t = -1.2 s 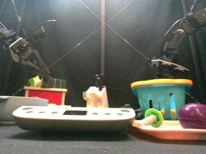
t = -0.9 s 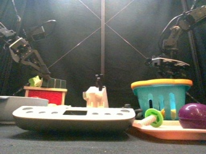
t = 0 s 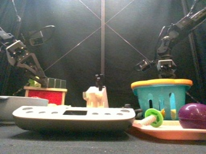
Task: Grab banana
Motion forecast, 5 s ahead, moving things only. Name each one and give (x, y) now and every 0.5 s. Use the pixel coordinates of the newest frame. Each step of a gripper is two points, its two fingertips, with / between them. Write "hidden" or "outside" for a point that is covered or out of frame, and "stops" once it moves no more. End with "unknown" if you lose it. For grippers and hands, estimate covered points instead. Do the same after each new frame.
yellow toy banana: (167, 113) (167, 113) (167, 113) (166, 113) (164, 113) (164, 113) (164, 114) (164, 114) (163, 114) (163, 111) (161, 94)
left gripper: (46, 86)/(44, 86) (43, 87)/(42, 86) (42, 88)/(41, 87) (42, 88)/(41, 87) (42, 88)/(41, 87) (42, 88)/(41, 87) (42, 87)/(41, 87) (42, 85)/(41, 87) stops
right gripper: (164, 96)/(168, 95) (164, 103)/(169, 101) (161, 110)/(172, 109) (160, 111)/(170, 109) (159, 111)/(168, 109) (159, 113)/(168, 111) (160, 114)/(168, 112) (161, 115)/(167, 114) (161, 115)/(165, 114) (161, 112)/(164, 111) (161, 96)/(163, 95)

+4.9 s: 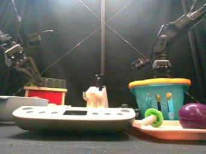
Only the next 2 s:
yellow toy banana: (161, 96) (163, 85) (165, 77) (166, 71) (168, 64)
right gripper: (161, 98)/(163, 97) (162, 85)/(166, 84) (162, 76)/(169, 74) (164, 68)/(170, 65) (165, 61)/(172, 57)

